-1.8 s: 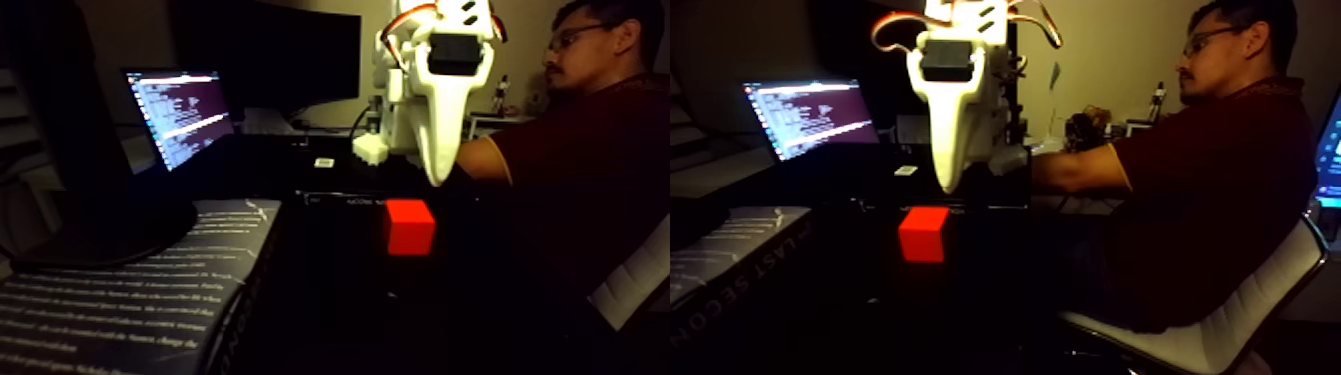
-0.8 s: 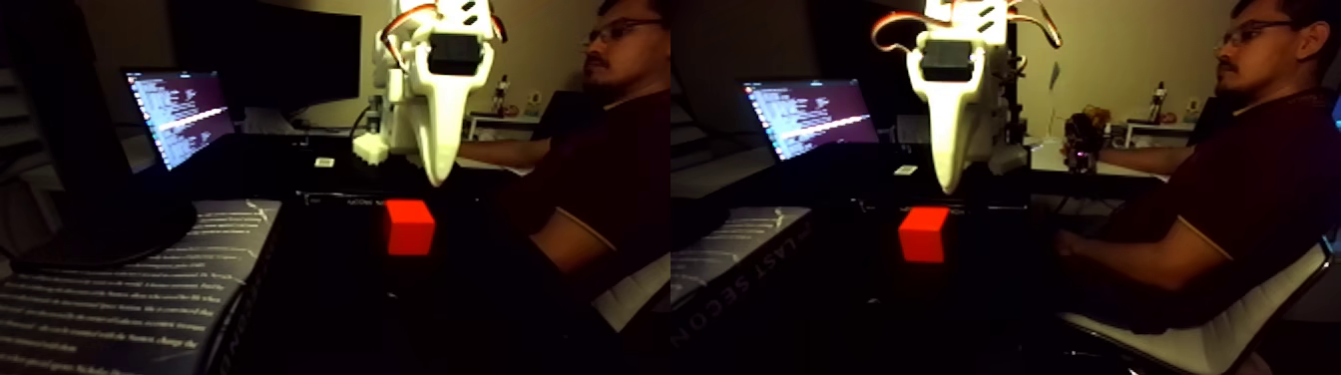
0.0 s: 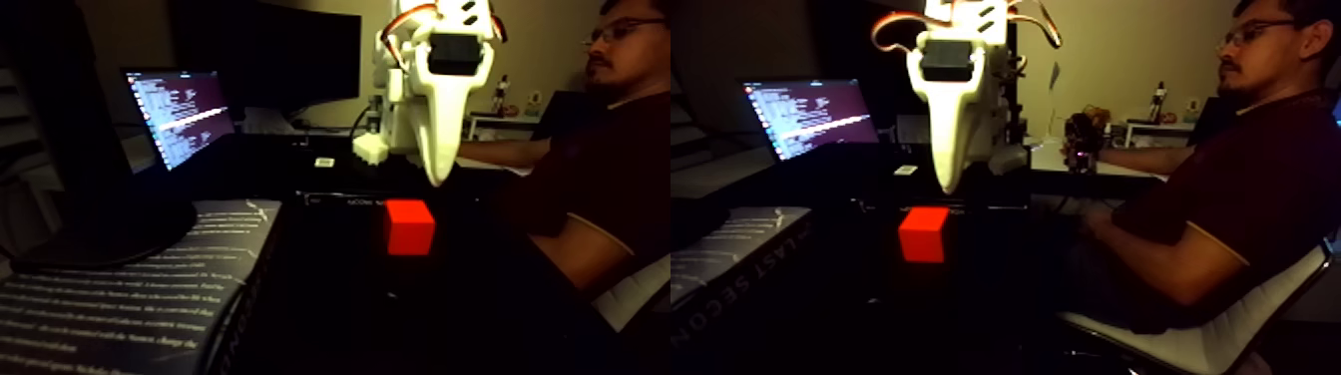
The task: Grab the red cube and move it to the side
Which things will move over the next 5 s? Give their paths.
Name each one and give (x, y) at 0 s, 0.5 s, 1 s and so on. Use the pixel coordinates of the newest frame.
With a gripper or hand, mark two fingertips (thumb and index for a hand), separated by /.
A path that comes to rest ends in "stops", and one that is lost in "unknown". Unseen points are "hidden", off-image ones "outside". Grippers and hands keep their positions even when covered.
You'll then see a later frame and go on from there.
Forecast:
white robot gripper: (434, 176)/(440, 184) (434, 176)/(440, 184) (434, 176)/(440, 184) (433, 173)/(440, 181) (433, 165)/(440, 171) (432, 157)/(440, 161) (417, 160)/(428, 158) (393, 168)/(411, 171) (390, 160)/(426, 170) (387, 173)/(439, 185) (383, 185)/(451, 200)
human hand on the left: (1087, 214)/(1079, 224) (1069, 230)/(1060, 241) (1074, 177)/(1063, 181) (1078, 142)/(1065, 142) (1081, 135)/(1067, 135) (1083, 128)/(1069, 128) (1085, 110)/(1070, 111) (1084, 101)/(1069, 103) stops
human hand on the right: (1100, 151)/(1087, 157) (1100, 151)/(1087, 157) (1099, 150)/(1087, 154) (1098, 147)/(1087, 150) (1098, 141)/(1087, 142) (1098, 136)/(1087, 134) (1100, 119)/(1090, 113) (1100, 116)/(1090, 111) (1100, 115)/(1090, 109) outside outside

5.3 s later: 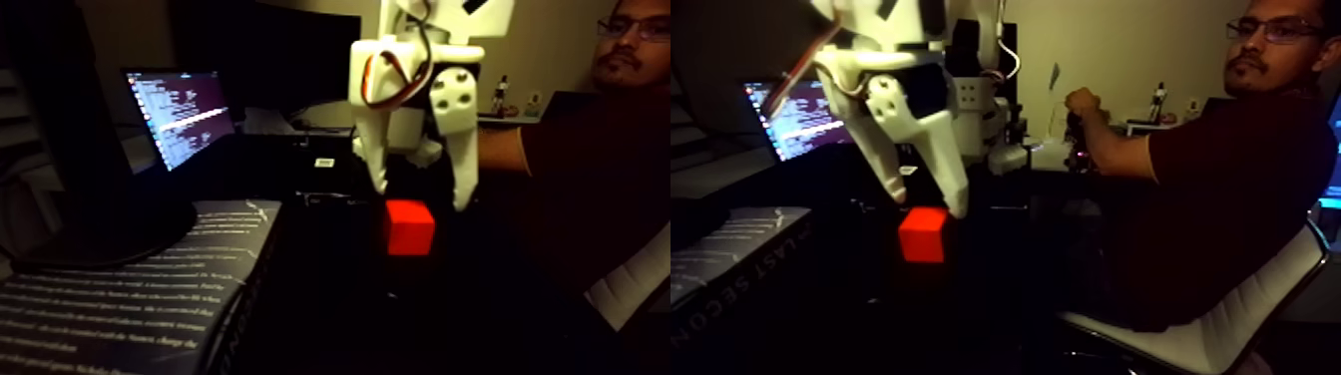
red cube: (411, 226) (411, 226) (411, 226) (411, 226) (407, 228) (400, 230) (409, 171) (421, 84) (361, 97) (277, 143) (219, 180)
white robot gripper: (381, 193)/(459, 210) (374, 209)/(448, 226) (376, 215)/(450, 232) (378, 221)/(454, 238) (379, 223)/(446, 237) (379, 224)/(432, 235) (385, 170)/(439, 181) (396, 90)/(453, 98) (348, 105)/(394, 111) (276, 150)/(291, 160) (223, 185)/(215, 199)

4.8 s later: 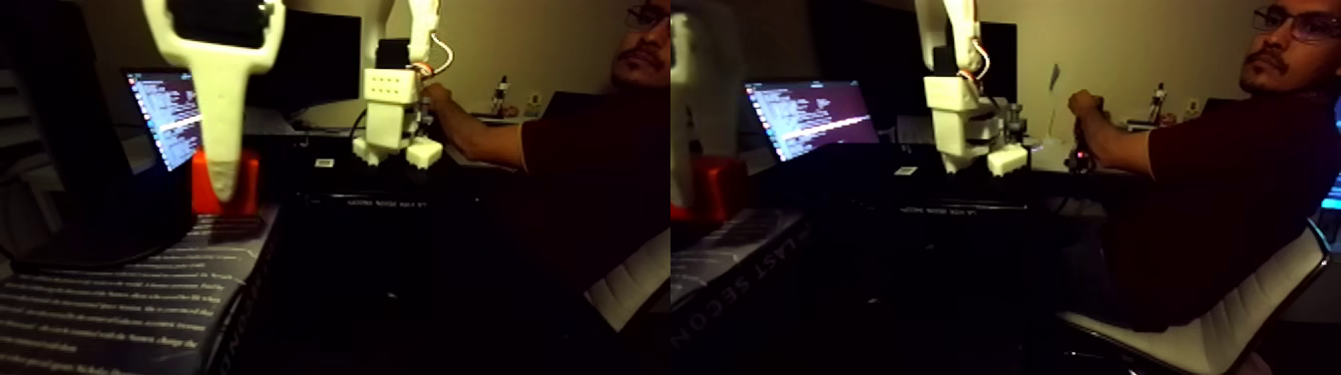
red cube: (226, 182) (207, 176) (214, 199) (219, 203) (212, 213) stops
white robot gripper: (231, 186)/(224, 201) (212, 182)/(201, 195) (218, 203)/(207, 218) (221, 207)/(213, 223) (219, 212)/(209, 234) (230, 200)/(223, 222) (275, 167)/(287, 182) (329, 130)/(362, 136) (372, 147)/(398, 152) (416, 165)/(434, 168) (459, 182)/(469, 184)
human hand on the left: (1085, 94)/(1071, 98) (1085, 94)/(1071, 98) (1085, 92)/(1071, 98) (1085, 92)/(1071, 98) (1085, 92)/(1071, 98) (1085, 94)/(1069, 98) (1084, 98)/(1068, 102) (1081, 103)/(1066, 107) (1081, 116)/(1066, 120) (1080, 129)/(1065, 133) (1079, 142)/(1064, 147)
human hand on the right: outside outside outside outside outside outside outside (1098, 115)/(1090, 109) (1099, 125)/(1090, 119) (1099, 135)/(1090, 130) (1100, 145)/(1090, 140)

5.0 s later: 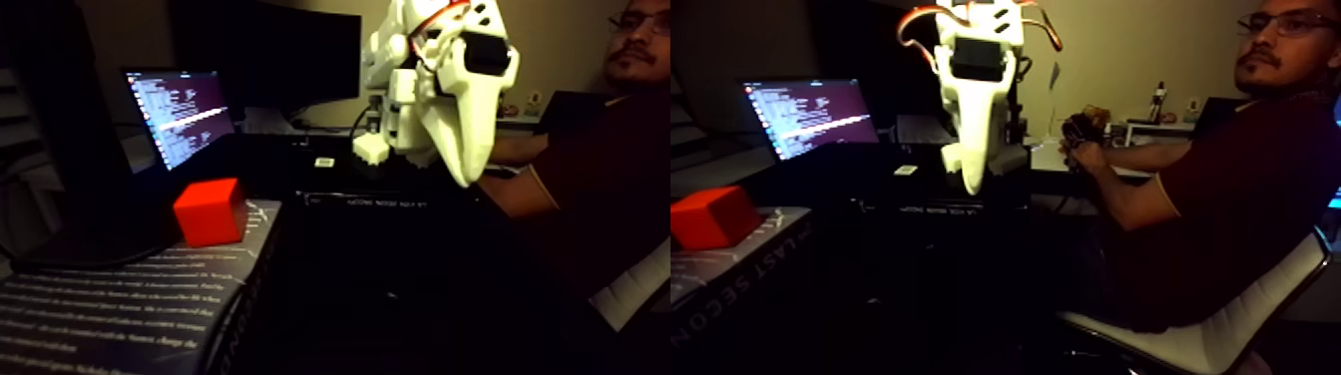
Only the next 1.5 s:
human hand on the left: (1079, 142)/(1064, 147) (1050, 149)/(1036, 155) (1021, 155)/(1008, 163) (1004, 159)/(991, 168)

